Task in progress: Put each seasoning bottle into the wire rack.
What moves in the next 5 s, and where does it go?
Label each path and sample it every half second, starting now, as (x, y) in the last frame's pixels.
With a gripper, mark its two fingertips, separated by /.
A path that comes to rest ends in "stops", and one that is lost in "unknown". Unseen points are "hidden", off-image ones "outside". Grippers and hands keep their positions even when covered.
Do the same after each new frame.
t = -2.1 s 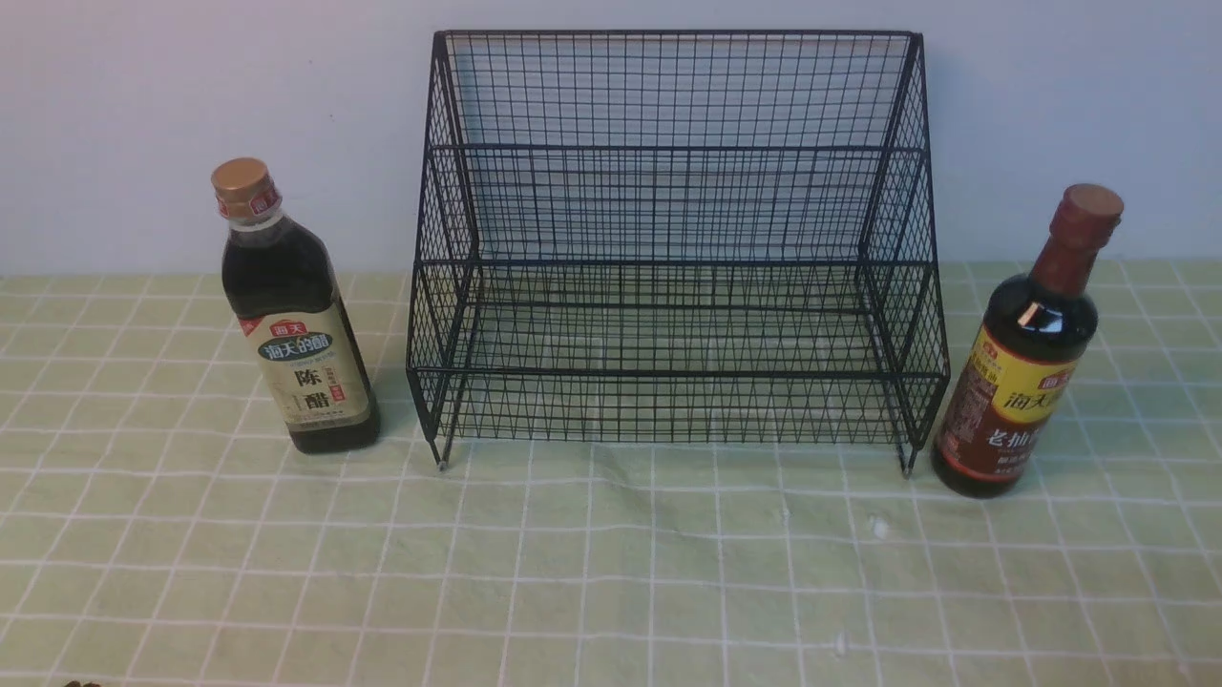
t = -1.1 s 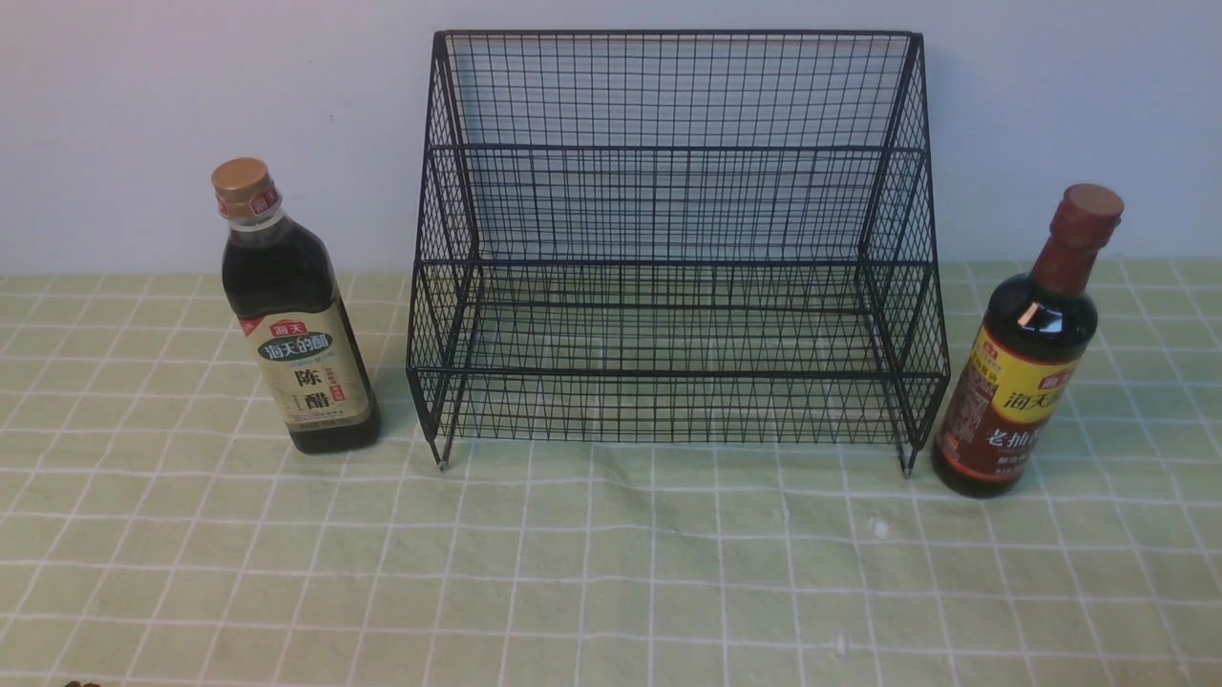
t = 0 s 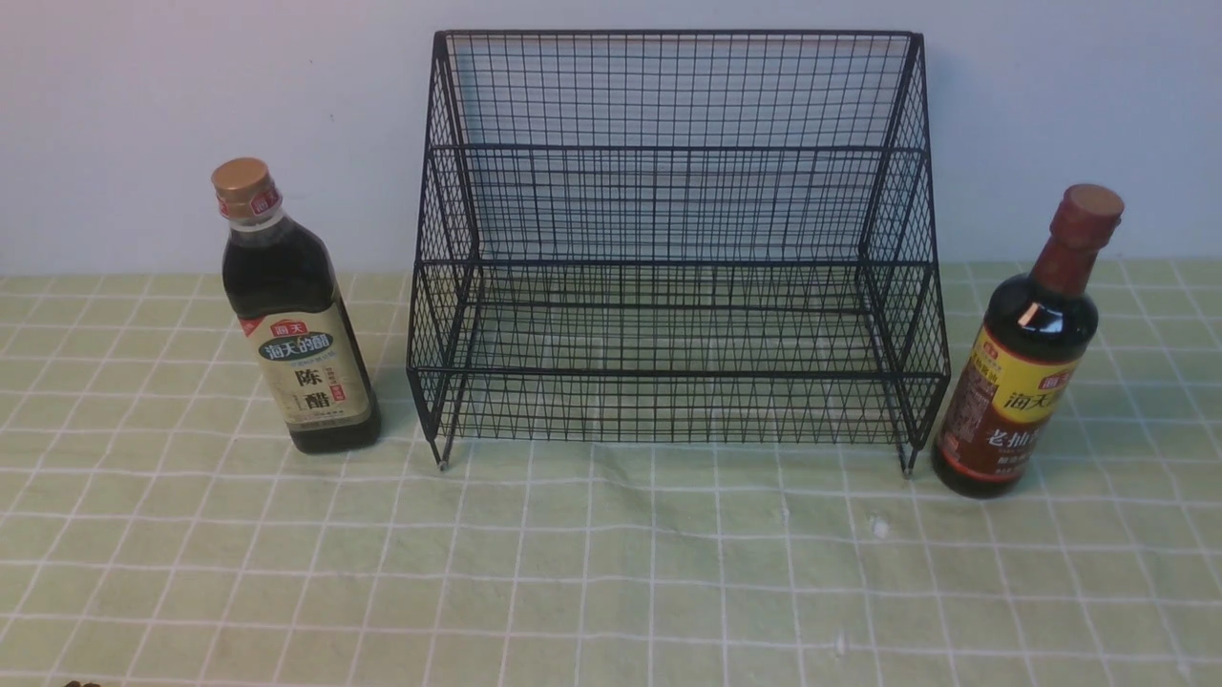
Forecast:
soy sauce bottle with yellow and red label: (1023, 357) (1023, 357) (1023, 357) (1031, 340) (1071, 254) (1021, 76) (960, 122) (899, 168) (838, 214) stops
robot's right gripper: outside outside (1041, 157)/(1136, 144) (1007, 271)/(1075, 257) (1061, 231)/(1104, 217) outside outside (851, 28)/(887, 16) (818, 113)/(850, 94) (816, 73)/(861, 49) outside

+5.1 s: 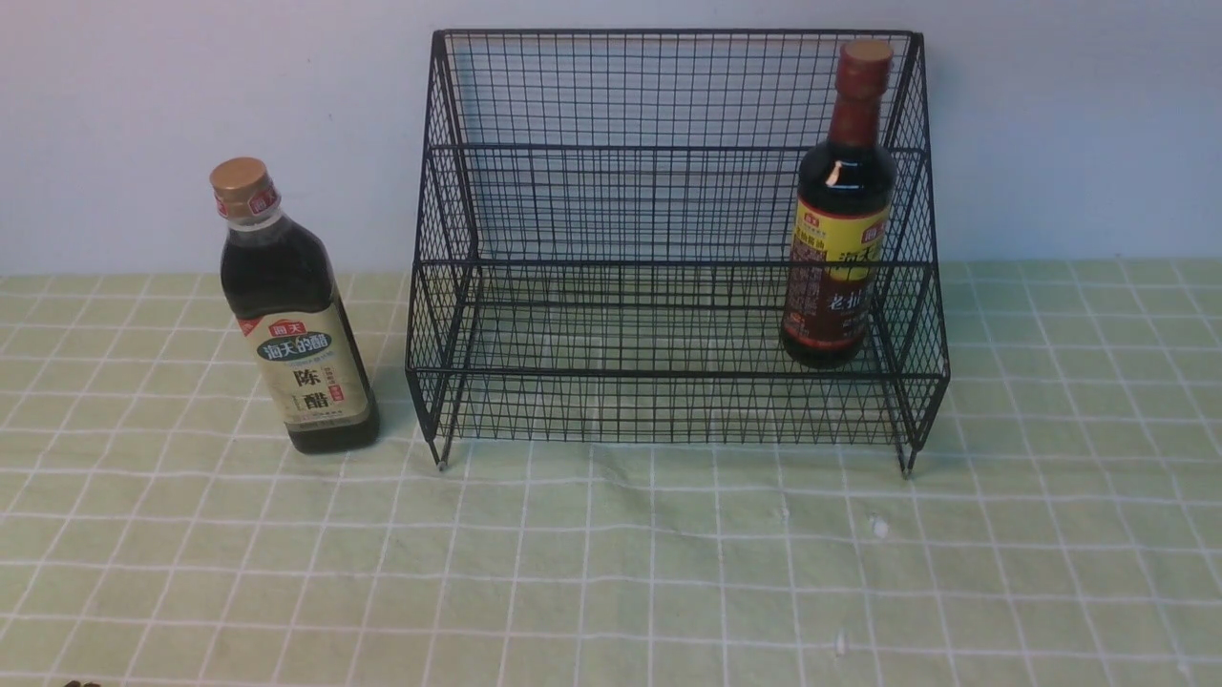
robot's left gripper: outside outside outside outside outside outside outside (18, 607)/(18, 607) outside (16, 153)/(141, 144) (173, 144)/(281, 141)

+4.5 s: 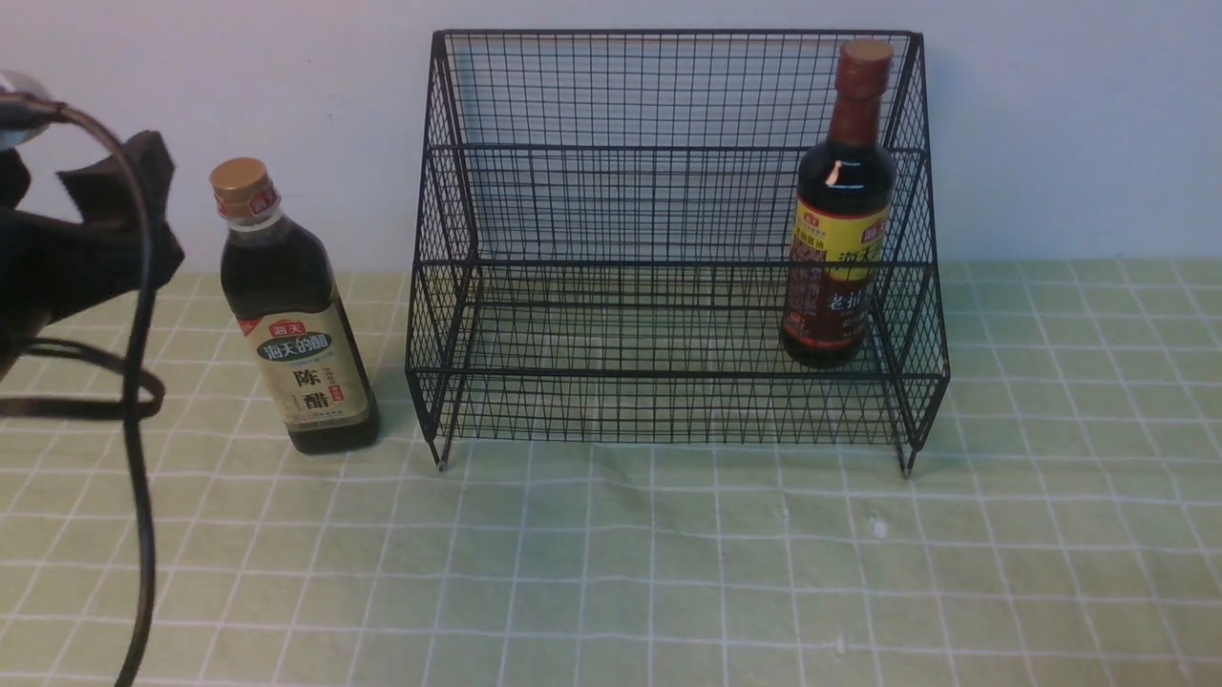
vinegar bottle with beige label: (294, 319) (293, 319) (283, 321) (238, 192) (328, 91) (460, 62) (491, 96) (498, 118) (526, 160) (554, 201) (567, 222)
robot's left gripper: (28, 150)/(155, 140) (181, 152)/(287, 148) (241, 188)/(289, 186) (163, 41)/(220, 37) outside outside outside outside (576, 77)/(622, 81) (583, 86)/(628, 94) (570, 60)/(638, 80)

